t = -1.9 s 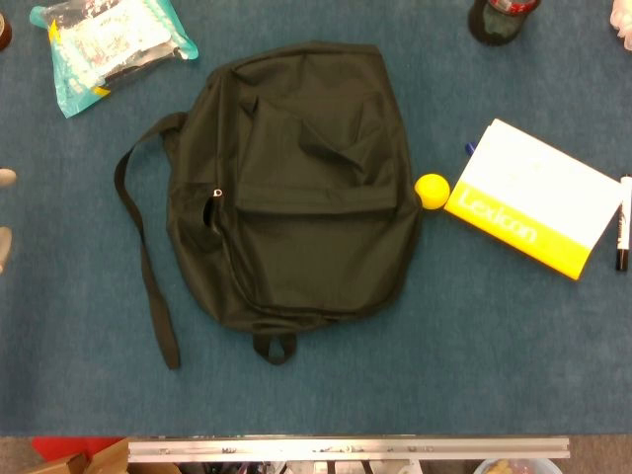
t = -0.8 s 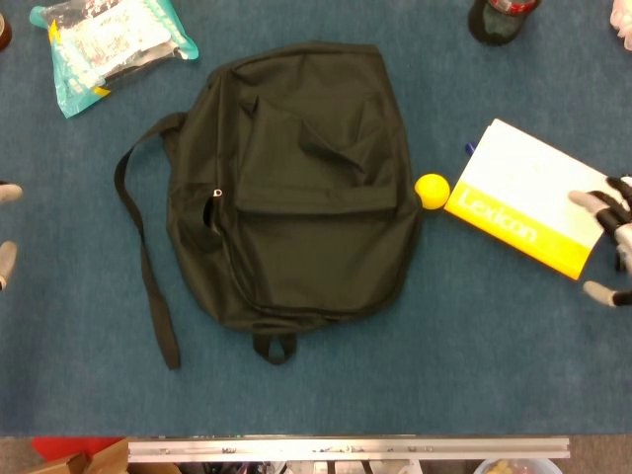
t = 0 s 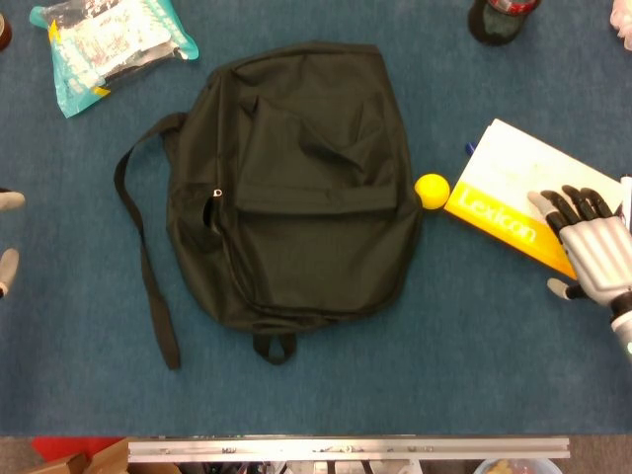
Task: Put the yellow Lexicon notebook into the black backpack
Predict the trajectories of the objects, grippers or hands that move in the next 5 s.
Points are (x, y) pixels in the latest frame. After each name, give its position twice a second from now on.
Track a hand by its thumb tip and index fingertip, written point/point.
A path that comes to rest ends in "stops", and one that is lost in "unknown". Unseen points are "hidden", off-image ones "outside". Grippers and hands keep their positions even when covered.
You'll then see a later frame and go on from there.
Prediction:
yellow and white Lexicon notebook: (536, 198) (536, 198) (535, 175) (539, 152) (544, 148) (563, 152) (598, 157) (624, 157) (630, 151) (628, 152) (630, 137)
red-capped marker: hidden hidden (539, 194) (539, 194) (539, 194) (541, 208) (559, 236) (575, 254) (583, 257) stops
left robot hand: (13, 252)/(22, 199) (14, 253)/(24, 200) (15, 253)/(25, 200) (15, 252)/(25, 199) (16, 251)/(27, 199) (17, 248)/(29, 196) (21, 245)/(34, 193) (29, 242)/(45, 190) (41, 239)/(61, 188) (57, 245)/(82, 196) (110, 266)/(146, 224)
right robot hand: (551, 282)/(530, 196) (548, 274)/(528, 189) (561, 233)/(547, 171) (586, 194)/(570, 158) (603, 175)/(592, 166) (626, 163)/(620, 150) outside outside outside outside outside

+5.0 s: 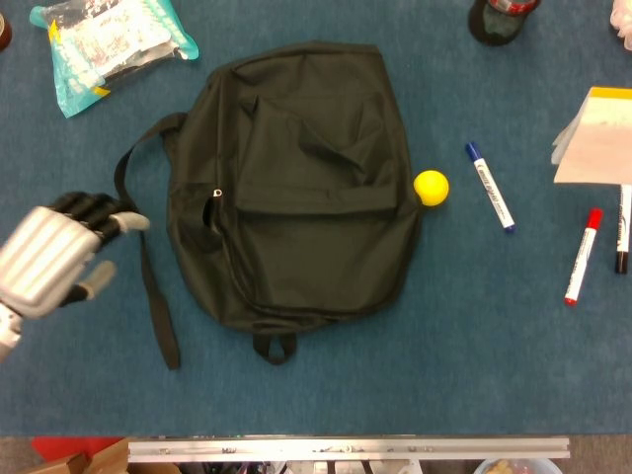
yellow and white Lexicon notebook: (630, 137) (630, 133) (630, 141) (630, 139) (630, 137) (630, 139) (624, 161) (583, 212) (535, 263) (501, 308) (478, 321)
black backpack: (293, 190) (293, 190) (293, 190) (293, 190) (296, 190) (295, 189) (292, 191) (290, 201) (290, 209) stops
left robot hand: (110, 266)/(146, 224) (191, 292)/(243, 251) (213, 294)/(276, 249) (240, 304)/(301, 260) (276, 306)/(319, 276) (307, 284)/(317, 273) (305, 266)/(308, 256) (318, 254)/(313, 241) (332, 236)/(326, 217) (335, 209)/(327, 189) (330, 203)/(321, 181)
right robot hand: outside outside outside outside outside outside outside outside (596, 205)/(577, 202) (548, 242)/(528, 242) (521, 259)/(504, 259)

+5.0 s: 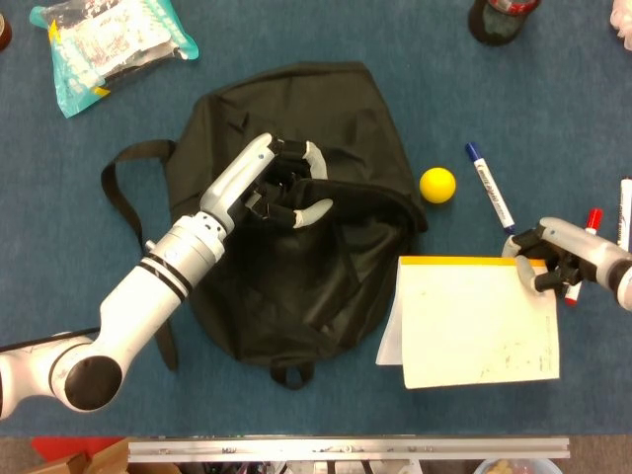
yellow and white Lexicon notebook: (478, 321) (447, 304) (439, 303) (433, 309) (416, 280) (392, 262) (372, 252) (353, 242) (334, 212) stops
black backpack: (290, 209) (292, 215) (293, 218) (296, 226) stops
left robot hand: (330, 203)/(321, 181) (336, 217)/(326, 195) (339, 235)/(330, 212) (344, 250)/(336, 228) (344, 259)/(338, 236) (349, 258)/(342, 235) (352, 255)/(345, 233) (351, 254)/(343, 231) (347, 252)/(339, 229) (339, 248)/(336, 224) (331, 263)/(347, 228)
right robot hand: (521, 259)/(504, 259) (499, 264)/(484, 261) (496, 268)/(483, 267) (493, 277)/(483, 276) (479, 255)/(469, 254) (454, 246)/(444, 242) (434, 251)/(424, 242) (414, 254)/(405, 241) (404, 254)/(395, 238) (452, 259)/(425, 228) (531, 231)/(499, 186)

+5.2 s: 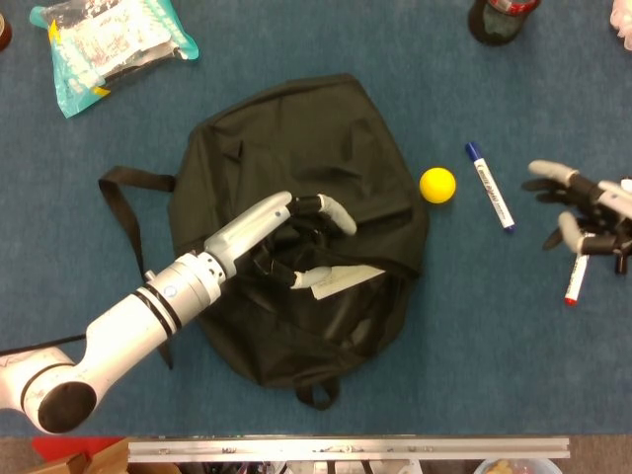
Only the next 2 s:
left robot hand: (329, 271)/(353, 231) (317, 261)/(342, 175) (246, 194)/(261, 108) (151, 155)/(153, 72) (55, 182)/(56, 108)
right robot hand: (565, 216)/(532, 167) (594, 188)/(564, 135) (625, 167)/(606, 113) outside outside

